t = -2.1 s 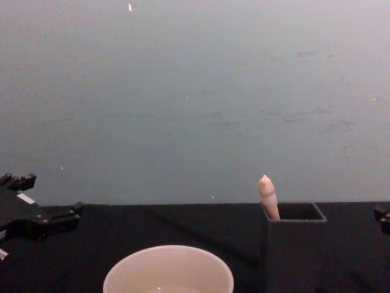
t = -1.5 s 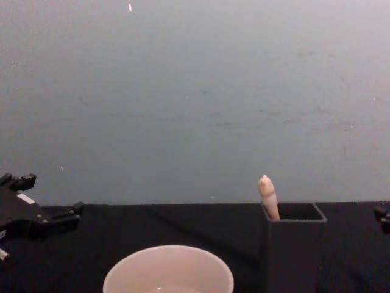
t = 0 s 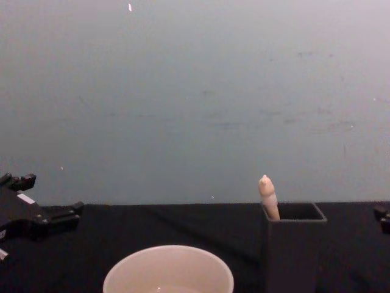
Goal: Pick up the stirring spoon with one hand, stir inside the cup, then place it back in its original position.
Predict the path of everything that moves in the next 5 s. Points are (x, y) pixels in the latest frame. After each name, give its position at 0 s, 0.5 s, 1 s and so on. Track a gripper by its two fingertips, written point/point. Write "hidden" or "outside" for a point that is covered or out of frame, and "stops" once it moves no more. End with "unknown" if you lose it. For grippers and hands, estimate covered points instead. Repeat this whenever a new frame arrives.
spoon with beige bear-shaped handle: (278, 237) (278, 237) (278, 237) (278, 237) (278, 237) (278, 237) (278, 237) (278, 237) (279, 237) (282, 225) (290, 186)
robot's right gripper: (381, 212)/outside (368, 191)/outside (316, 178)/(362, 157) (268, 200)/(314, 178) (247, 205)/(294, 183) (240, 200)/(287, 181) (240, 201)/(286, 182) (248, 197)/(277, 186) (259, 194)/(270, 189) (260, 193)/(270, 189) (275, 137)/(287, 134)

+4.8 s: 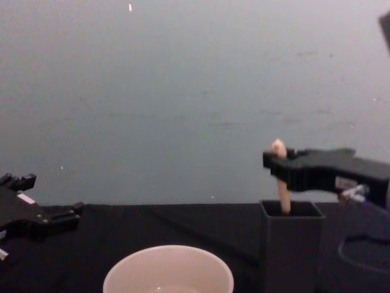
spoon with beige bear-shaped handle: (286, 208) (296, 154) (280, 116) (225, 144) (192, 186) (172, 218) (168, 231) (172, 240) (190, 244) (171, 260) (147, 253)
robot's right gripper: (269, 161)/(280, 158) (286, 100)/(298, 99) (277, 58)/(288, 59) (221, 83)/(232, 84) (184, 124)/(195, 123) (161, 165)/(173, 162) (156, 186)/(167, 182) (160, 189)/(171, 186) (179, 192)/(190, 188) (164, 204)/(176, 199) (132, 199)/(145, 195)

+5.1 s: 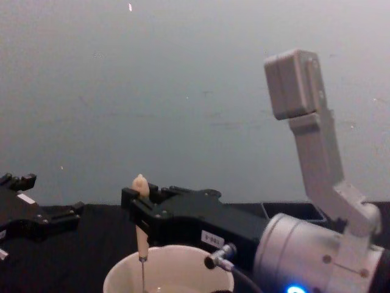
spoon with beige bear-shaped handle: (143, 250) (165, 233) (174, 242) (176, 249) (149, 247) (161, 249) (172, 252) (165, 253) (152, 246) (173, 233) (180, 225)
robot's right gripper: (130, 196)/(143, 191) (152, 182)/(164, 178) (181, 176)/(193, 174) (164, 193)/(176, 189) (137, 192)/(150, 188) (158, 179)/(170, 176) (179, 184)/(191, 181) (154, 197)/(167, 193) (128, 186)/(141, 183) (163, 176)/(175, 173) (170, 174)/(182, 171)

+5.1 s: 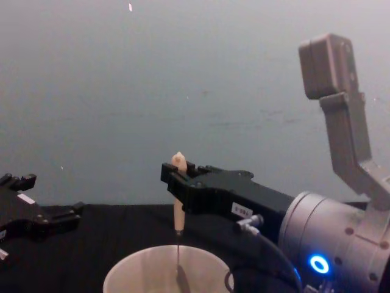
spoon with beige bear-shaped handle: (179, 225) (198, 151) (270, 93) (292, 127) (299, 153) (293, 167) (287, 186) (283, 205) (282, 222) (282, 234) (281, 236)
black rectangular utensil holder: (292, 252) (292, 252) (292, 252) (292, 253) (304, 260) (298, 258) (295, 255) (292, 253) stops
robot's right gripper: (169, 171)/(181, 169) (190, 97)/(202, 97) (270, 29)/(283, 31) (297, 57)/(309, 58) (291, 94)/(303, 95) (287, 103)/(299, 104) (280, 129)/(292, 129) (276, 150)/(288, 149) (275, 162)/(286, 160) (270, 161)/(289, 159) (257, 162)/(301, 158)

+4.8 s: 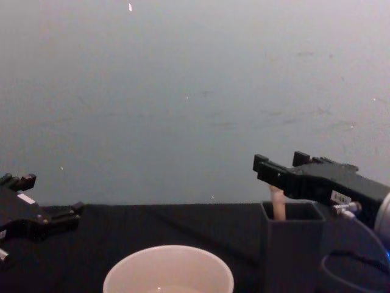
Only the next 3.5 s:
robot's right gripper: (261, 162)/(296, 158) (254, 162)/(304, 158) (305, 100)/(355, 104) (331, 182)/(383, 177) (328, 202)/(379, 196) (329, 200)/(380, 193) stops

